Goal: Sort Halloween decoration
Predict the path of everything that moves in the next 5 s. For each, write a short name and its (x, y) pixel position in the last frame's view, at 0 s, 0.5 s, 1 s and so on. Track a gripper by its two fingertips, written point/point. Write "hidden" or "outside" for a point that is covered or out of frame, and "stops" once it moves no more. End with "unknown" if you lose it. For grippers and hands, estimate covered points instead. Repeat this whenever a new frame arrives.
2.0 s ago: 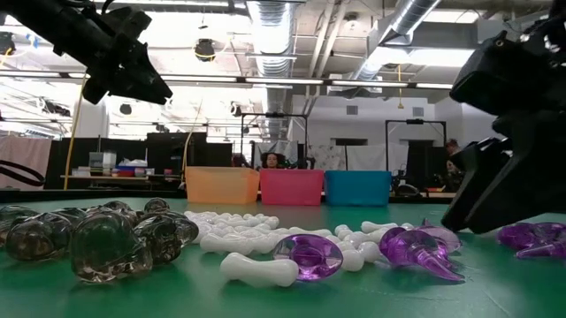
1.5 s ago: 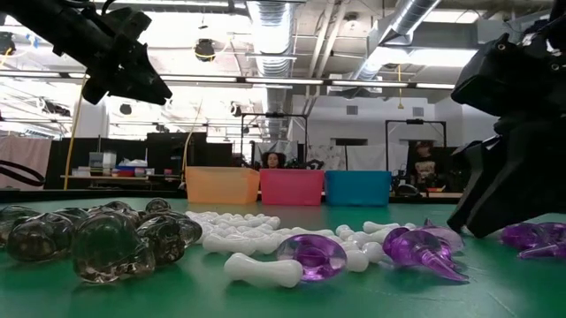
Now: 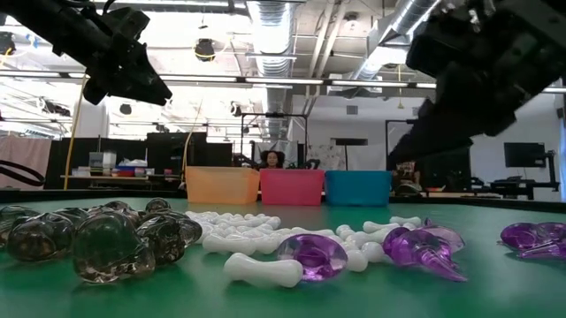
robot's right gripper: (395, 154)/(391, 161) (408, 233)/(402, 235) (404, 237)/(404, 237) (365, 162)/(365, 162) (353, 121)/(353, 121) (351, 136)/(358, 138) (337, 89)/(336, 101) (354, 129)/(347, 141) (374, 222)/(366, 222) (388, 230)/(382, 229) (384, 230)/(381, 229)

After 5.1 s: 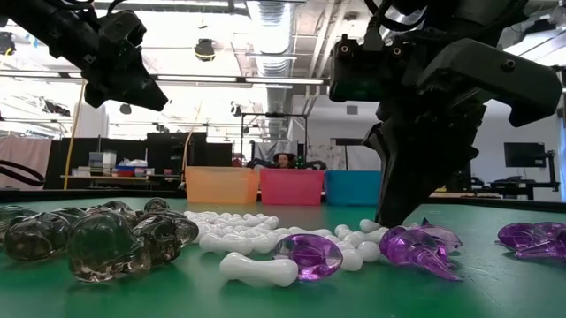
white toy bone: (378, 227) (348, 204) (342, 135) hidden hidden hidden hidden hidden hidden hidden hidden
purple translucent witch hat: (427, 231) (427, 231) (427, 231) (427, 231) (427, 231) (427, 231) (433, 232) (465, 235) (448, 223) (352, 167) hidden
robot's right gripper: (386, 231)/(384, 230) (350, 202)/(350, 202) (343, 135)/(344, 135) (353, 154)/(356, 153) (333, 131)/(334, 142) (379, 88)/(359, 107) (440, 208)/(398, 212) (487, 244)/(439, 238) (449, 235)/(449, 235) (323, 139)/(323, 139) (286, 133)/(288, 133)

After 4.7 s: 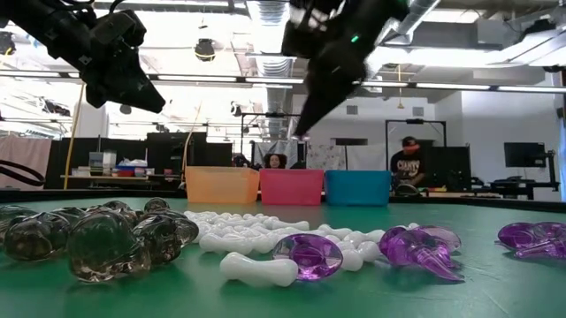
purple translucent witch hat: (547, 235) (547, 235) (547, 235) (547, 235) (547, 235) (547, 235) (541, 235) (532, 235) stops
robot's right gripper: (296, 132)/(296, 132) (296, 140)/(299, 141) (362, 145)/(364, 158) (532, 114)/(518, 130) outside outside outside outside (414, 166)/(414, 166) (310, 157)/(311, 157) (301, 153)/(310, 157)

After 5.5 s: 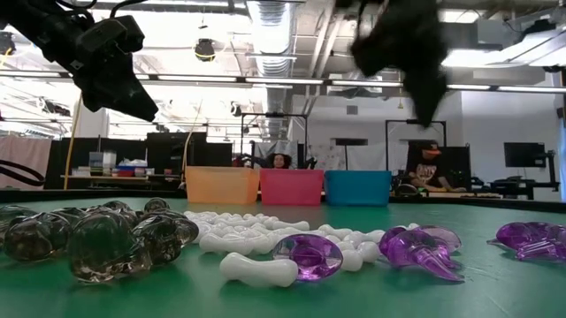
purple translucent witch hat: hidden hidden hidden hidden (536, 227) (505, 224) (504, 224) (494, 223) (446, 206) (356, 164) (289, 135)
white toy bone: hidden hidden hidden hidden (487, 229) (451, 226) (451, 226) (459, 227) (453, 227) stops
robot's right gripper: (423, 118)/(430, 128) outside outside outside outside (509, 132)/(506, 138) (535, 209)/(508, 206) (511, 236)/(497, 233) (472, 225)/(472, 225) (333, 155)/(333, 155) (297, 135)/(300, 136)

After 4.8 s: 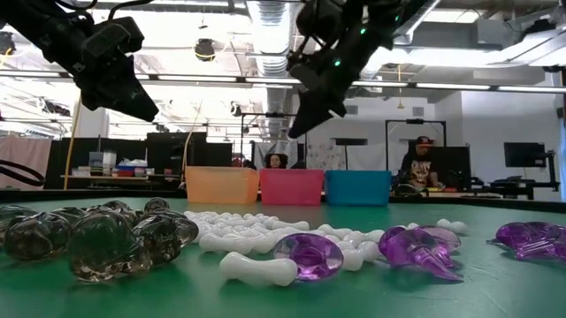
purple translucent witch hat: (529, 235) (529, 235) (529, 235) (532, 235) (548, 237) (561, 238) (561, 238) (561, 238) (535, 234) (471, 224) (471, 224)
robot's right gripper: (292, 135)/(292, 135) (300, 135)/(307, 141) (411, 124)/(409, 143) (517, 212)/(504, 213) outside/(554, 228) outside outside/(561, 223) outside outside (463, 171)/(463, 171) (484, 154)/(462, 160)

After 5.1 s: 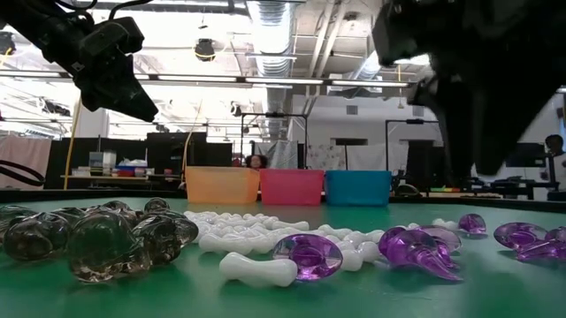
purple translucent witch hat: (471, 224) (470, 225) (450, 223) (424, 221) (409, 220) (408, 220) (409, 219) (377, 216) (324, 211) stops
robot's right gripper: (488, 175)/(460, 177) (485, 235)/(462, 231) (457, 226)/(456, 226) (371, 173)/(371, 173) (393, 170)/(386, 180) (412, 215)/(401, 214) (416, 236)/(413, 234) (387, 214)/(387, 214) (305, 154)/(305, 154) (315, 168)/(309, 172) (313, 204)/(312, 205)

